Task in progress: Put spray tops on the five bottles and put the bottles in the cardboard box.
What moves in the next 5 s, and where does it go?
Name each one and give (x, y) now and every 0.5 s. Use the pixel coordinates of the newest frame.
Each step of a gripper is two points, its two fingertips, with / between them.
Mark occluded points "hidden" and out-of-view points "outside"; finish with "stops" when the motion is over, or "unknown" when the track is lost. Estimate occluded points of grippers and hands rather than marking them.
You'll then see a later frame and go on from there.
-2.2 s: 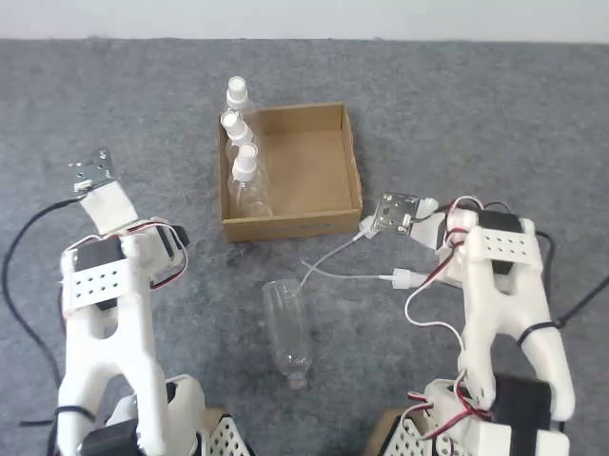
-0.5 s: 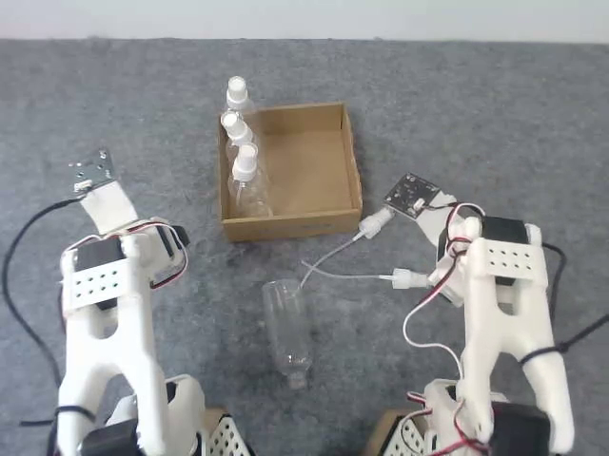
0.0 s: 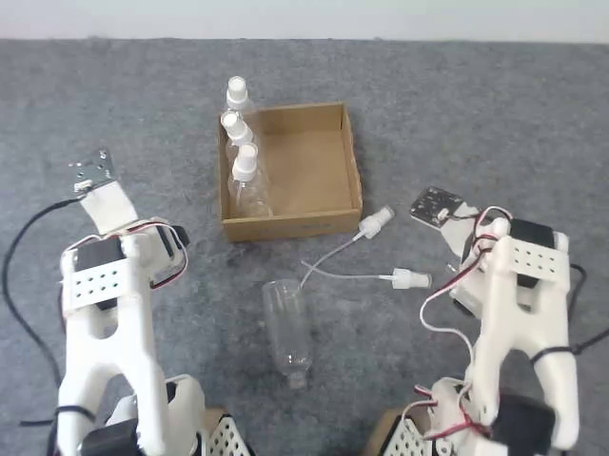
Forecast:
clear plastic bottle: hidden (479, 306) (473, 301) (460, 290) (435, 265) (420, 238) (460, 225) (514, 229) (557, 238) (570, 244) (573, 246)
left gripper: (143, 255)/(181, 239) (143, 255)/(181, 239) (143, 255)/(181, 239) (143, 255)/(181, 239) (143, 255)/(181, 239) (143, 255)/(181, 239) (141, 253)/(180, 237) (129, 245)/(175, 226) (147, 221)/(200, 213) (222, 224)/(269, 240) (279, 222)/(320, 248)
right gripper: (458, 309)/(489, 278) (460, 322)/(494, 288) (458, 325)/(489, 289) (444, 313)/(476, 276) (413, 285)/(450, 251) (392, 260)/(437, 234) (429, 235)/(483, 227) (482, 228)/(536, 238) (527, 228)/(577, 250) (542, 231)/(589, 258) (546, 232)/(592, 260)

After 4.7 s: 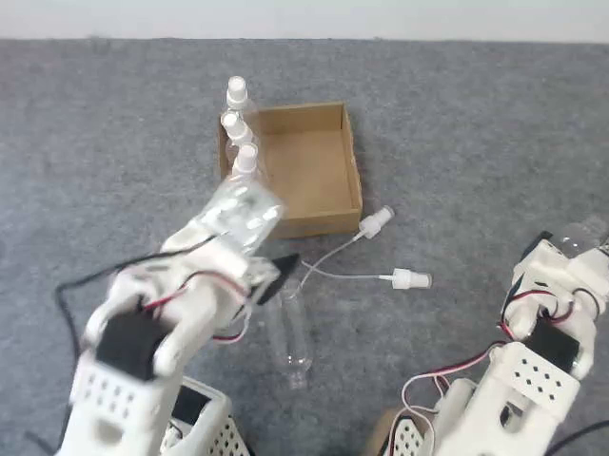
left gripper: (257, 228)/(300, 255) (293, 218)/(333, 243) (329, 208)/(366, 232) (359, 202)/(394, 225) (364, 211)/(399, 235) (366, 216)/(400, 240) (364, 215)/(392, 236) (364, 210)/(393, 230) (366, 202)/(398, 222) (368, 193)/(404, 214) (366, 198)/(402, 219)

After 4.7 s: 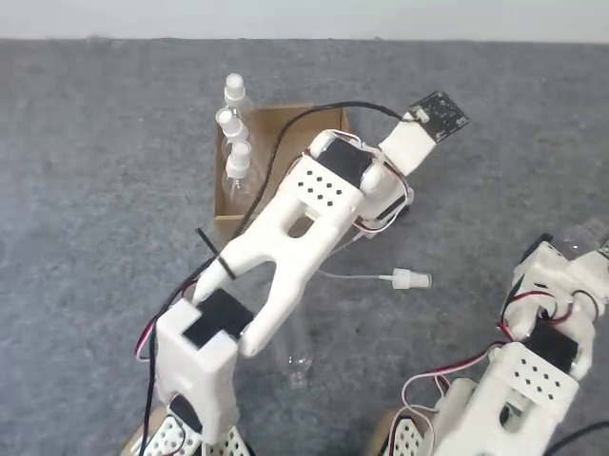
clear plastic bottle: (573, 247) (573, 247) (573, 247) (573, 247) (573, 247) (562, 240) (544, 232) (523, 229) (501, 228) (479, 226) (418, 239)
white spray top with tube: (358, 238) (357, 238) (356, 238) (354, 238) (352, 238) (341, 229) hidden hidden hidden (317, 182) (274, 187)
cardboard box: (285, 172) (284, 171) (282, 170) (277, 169) (273, 168) stops
clear bottle with spray top: (244, 183) (244, 183) (241, 183) (236, 181) (231, 180) stops
clear bottle with spray top: (240, 149) (239, 149) (237, 148) (232, 146) (228, 144) stops
clear bottle with spray top: (240, 117) (239, 116) (236, 115) (232, 114) stops
left gripper: (369, 190)/(406, 211) (363, 203)/(399, 224) (358, 213)/(392, 234) (355, 218)/(388, 241) (354, 220)/(380, 240) (350, 208)/(367, 222) (355, 191)/(373, 203) (345, 181)/(366, 192) (331, 172)/(355, 183) (316, 164)/(344, 174) (261, 169)/(295, 174)
right gripper: (546, 234)/(593, 261) (546, 234)/(593, 261) (546, 234)/(593, 261) (546, 234)/(593, 261) (546, 234)/(593, 261) (535, 228)/(582, 253) (517, 222)/(566, 242) (496, 217)/(546, 235) (475, 212)/(525, 229) (453, 207)/(505, 223) (390, 227)/(437, 222)

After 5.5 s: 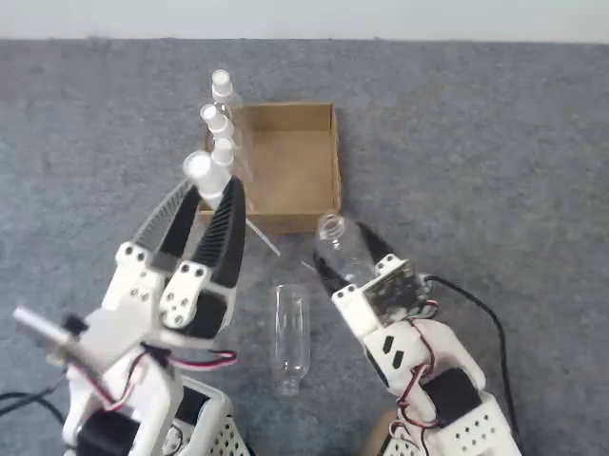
clear plastic bottle: (347, 255) (318, 276) (306, 284) (306, 284) (306, 285) (307, 285) (311, 281) (327, 273) (336, 268) stops
white spray top with tube: (220, 193) (198, 193) (194, 199) (201, 209) (203, 210) (231, 213) (273, 227) (290, 231) (303, 235) (307, 238) (305, 248)
left gripper: (195, 178)/(236, 177) (169, 180)/(212, 177) (162, 186)/(207, 183) (168, 195)/(215, 194) (171, 196)/(216, 194) (204, 191)/(243, 193) (250, 202)/(287, 209) (267, 207)/(303, 216) (281, 212)/(316, 221) (286, 215)/(321, 226) (288, 223)/(332, 243)
right gripper: (315, 253)/(358, 222) (284, 279)/(318, 241) (271, 290)/(303, 249) (271, 290)/(303, 249) (272, 291)/(304, 251) (273, 291)/(304, 251) (277, 288)/(309, 248) (291, 276)/(324, 238) (299, 270)/(334, 233) stops

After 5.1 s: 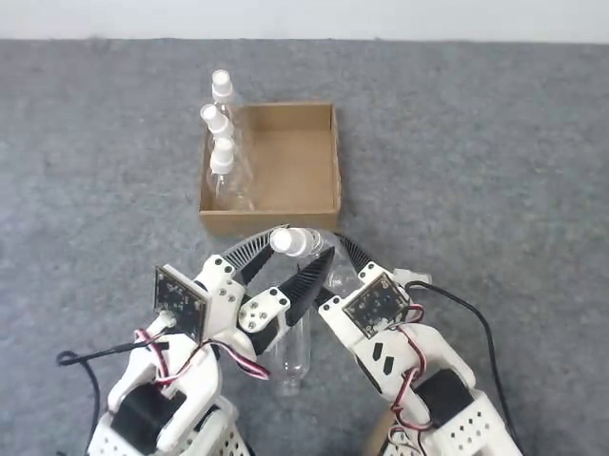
clear plastic bottle: (336, 268) (335, 268) (330, 272) (323, 276) (314, 280) (320, 276) (320, 276) (320, 276) (325, 269) (325, 268) (326, 262)
white spray top with tube: (304, 250) (286, 241) (291, 253) (291, 260) (285, 260) (292, 265) (296, 263) (298, 263) (308, 256) (312, 256) (324, 263)
left gripper: (288, 225)/(334, 247) (256, 210)/(300, 224) (274, 218)/(302, 229) (282, 222)/(301, 230) (277, 219)/(295, 227) (289, 228)/(308, 237) (265, 222)/(320, 248) (233, 228)/(297, 254) (173, 211)/(239, 211) (234, 212)/(291, 225) (254, 218)/(310, 238)
right gripper: (299, 269)/(334, 233) (297, 266)/(334, 233) (293, 275)/(328, 239) (287, 282)/(320, 243) (279, 286)/(309, 244) (286, 284)/(311, 239) (286, 284)/(311, 239) (286, 284)/(311, 239) (289, 270)/(324, 233) stops

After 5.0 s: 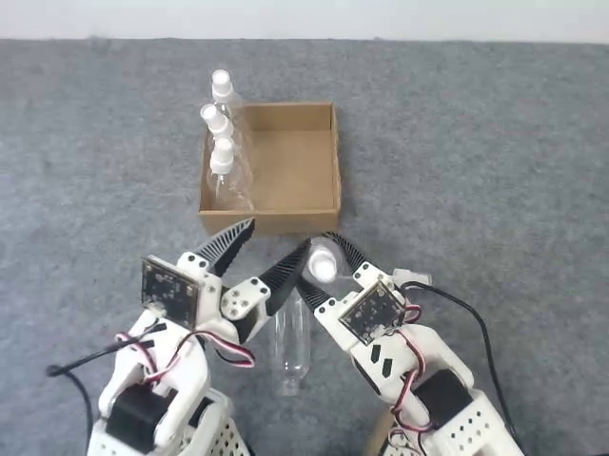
clear plastic bottle: (326, 262) (329, 259) (331, 258) (333, 259) (345, 255) (350, 259) (367, 252) (366, 229) (321, 181) (290, 151) (288, 129)
white spray top with tube: (324, 263) (331, 264) (335, 265) (337, 266) (348, 261) (352, 261) (369, 256) (371, 235) (318, 175) (286, 136) (286, 111)
left gripper: (254, 218)/(310, 238) (271, 227)/(318, 250) (247, 224)/(295, 242) (172, 213)/(226, 212) (102, 225)/(146, 215) (81, 248)/(92, 245) stops
right gripper: (293, 271)/(323, 233) (299, 264)/(328, 230) (302, 255)/(332, 229) (304, 257)/(335, 230) (317, 250)/(349, 226) (324, 255)/(355, 232) (340, 246)/(374, 226) (334, 221)/(374, 196) (288, 180)/(332, 153) (265, 148)/(306, 128) (265, 124)/(306, 109)

